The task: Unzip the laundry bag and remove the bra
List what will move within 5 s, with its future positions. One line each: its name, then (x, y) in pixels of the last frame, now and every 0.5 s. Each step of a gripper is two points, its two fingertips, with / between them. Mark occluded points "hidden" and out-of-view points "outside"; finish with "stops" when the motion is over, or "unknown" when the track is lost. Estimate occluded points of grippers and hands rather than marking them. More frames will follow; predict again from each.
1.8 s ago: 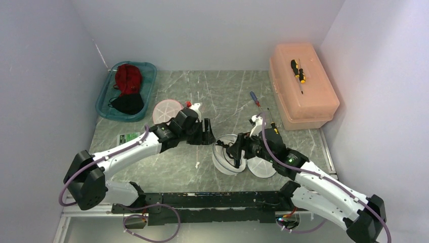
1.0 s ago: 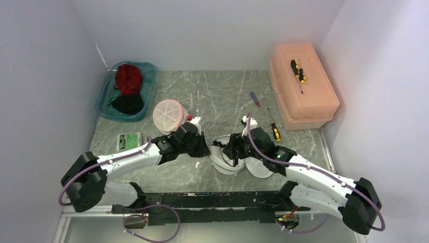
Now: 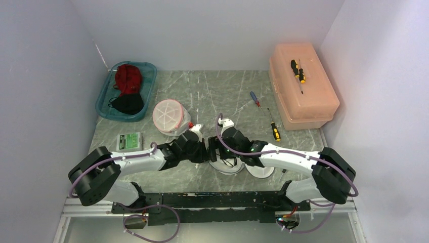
white bra with black straps: (227, 156) (229, 156) (231, 156) (228, 155) (229, 154) (231, 154) (231, 154) (231, 154) (230, 153) (229, 152) (232, 138)
robot's left gripper: (210, 158)/(210, 158) (212, 157)/(212, 157) (214, 156)/(214, 156) (213, 156)/(213, 156) (213, 157)/(213, 157) (216, 158)/(216, 158) (217, 159)/(217, 159) (217, 159)/(217, 159) (215, 156)/(215, 156) (214, 142)/(214, 142) (212, 143)/(212, 143)
robot's right gripper: (208, 154)/(222, 149) (210, 152)/(222, 149) (222, 149)/(225, 148) (228, 145)/(229, 145) (230, 150)/(232, 150) (219, 149)/(230, 147) (221, 149)/(228, 148) (220, 151)/(224, 150) (224, 147)/(225, 147) (224, 152)/(224, 152) (229, 135)/(229, 135)

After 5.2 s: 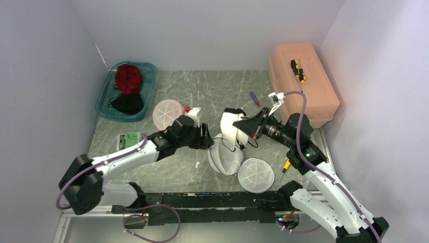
white bra with black straps: (234, 128) (243, 113) (239, 111) (238, 111) (236, 111) (231, 112) (218, 98) (165, 78) (131, 69) (125, 71) (129, 76)
robot's left gripper: (204, 141)/(213, 142) (203, 116)/(219, 123) (227, 110)/(243, 124) (227, 109)/(242, 119) (235, 114)/(235, 114) (230, 115)/(231, 115) (215, 103)/(215, 103) (165, 80)/(165, 79) (121, 81)/(121, 81) (127, 77)/(127, 77) (129, 80)/(129, 80)
robot's right gripper: (235, 122)/(235, 122) (245, 103)/(245, 104) (241, 101)/(241, 101) (238, 101)/(238, 102) (237, 100)/(237, 101) (228, 97)/(240, 108) (234, 110)/(249, 110) (247, 136)/(260, 131) (242, 144)/(254, 140) stops

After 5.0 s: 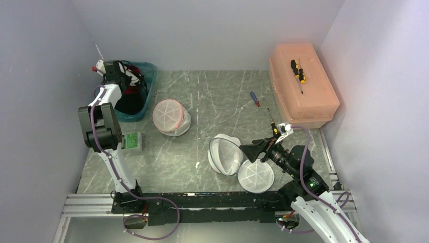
white mesh laundry bag with round lid: (240, 163) (240, 163) (240, 163) (240, 163) (240, 163) (240, 163) (240, 163) (240, 162) (239, 162) (229, 153) (218, 148)
white bra with black straps: (129, 76) (134, 81) (133, 85) stops
robot's left gripper: (129, 81)/(129, 80) (132, 89)/(135, 85) (125, 90)/(132, 81) (131, 72)/(131, 72) (134, 93)/(134, 93) (134, 80)/(141, 72) (198, 104)/(214, 107) (208, 127)/(218, 140) (217, 138)/(220, 143) (206, 132)/(206, 132) (196, 137)/(196, 137)
robot's right gripper: (240, 145)/(252, 141) (240, 146)/(252, 141) (239, 146)/(252, 141) (239, 146)/(251, 142) (239, 146)/(251, 142) (240, 143)/(253, 139) (244, 142)/(259, 140) (245, 147)/(260, 147) (245, 149)/(258, 148) (247, 145)/(262, 149) (250, 148)/(262, 153)

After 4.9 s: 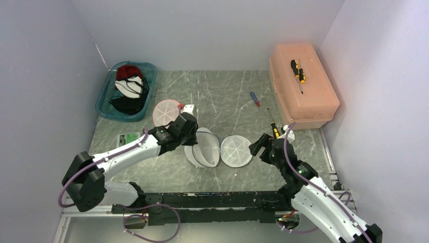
white mesh laundry bag with round lid: (219, 148) (218, 148) (219, 146) (228, 131) (232, 133) (234, 135) (236, 134) (237, 133) (236, 133) (237, 130) (242, 126)
robot's left gripper: (196, 138)/(196, 138) (196, 137)/(196, 137) (196, 137)/(196, 137) (202, 132)/(202, 132) (206, 138)/(206, 138) (216, 120)/(216, 120) (211, 114)/(214, 114) (202, 131)/(214, 133) (233, 143)/(241, 157) (236, 142)/(242, 155) (233, 139)/(240, 151)
robot's right gripper: (250, 146)/(264, 153) (250, 151)/(258, 155) (252, 151)/(253, 151) (260, 111)/(260, 111) (259, 115)/(259, 115) (267, 112)/(267, 112) (274, 108)/(274, 108) (266, 123)/(266, 123) (264, 122)/(265, 122) (260, 122)/(260, 122) (262, 126)/(262, 126)

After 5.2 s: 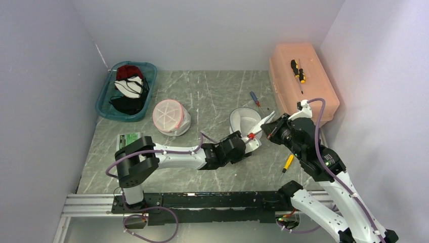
white mesh laundry bag with round lid: (249, 124) (251, 128) (251, 134) (250, 134) (250, 134) (249, 135) (247, 136) (243, 144) (238, 153) (234, 146) (230, 131)
robot's left gripper: (232, 139)/(239, 151) (227, 134)/(238, 146) (220, 133)/(232, 138) (227, 146)/(235, 141) (232, 147)/(238, 143) (237, 144)/(241, 142) (238, 146)/(238, 146) (225, 143)/(225, 143) (217, 148)/(217, 148) (213, 145)/(213, 145) (198, 133)/(204, 134)
robot's right gripper: (263, 126)/(263, 126) (266, 130)/(266, 130) (270, 136)/(270, 136) (267, 136)/(267, 136) (266, 137)/(266, 137) (265, 138)/(265, 138) (263, 138)/(267, 139) (250, 136)/(260, 137) (236, 142)/(247, 144) (241, 143)/(241, 143) (246, 132)/(246, 132)

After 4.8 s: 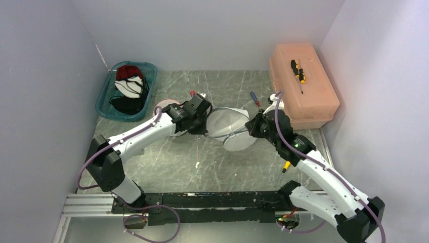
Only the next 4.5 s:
white mesh laundry bag with round lid: (231, 128) (229, 137) (228, 141) (227, 141) (225, 136) (223, 130) (222, 127) (219, 138) (216, 147) (209, 150)
robot's left gripper: (204, 133)/(204, 133) (189, 135)/(208, 136) (208, 115)/(222, 127) (218, 125)/(224, 142) (215, 125)/(219, 135) (217, 126)/(217, 126) (227, 107)/(227, 107) (210, 126)/(210, 126) (195, 136)/(195, 136) (189, 143)/(189, 143)
robot's right gripper: (247, 125)/(247, 125) (248, 140)/(248, 140) (246, 141)/(246, 141) (244, 143)/(244, 143) (243, 142)/(243, 142) (241, 137)/(255, 136) (259, 129)/(273, 130) (260, 133)/(273, 135) (240, 146)/(252, 149) (241, 152)/(250, 155)

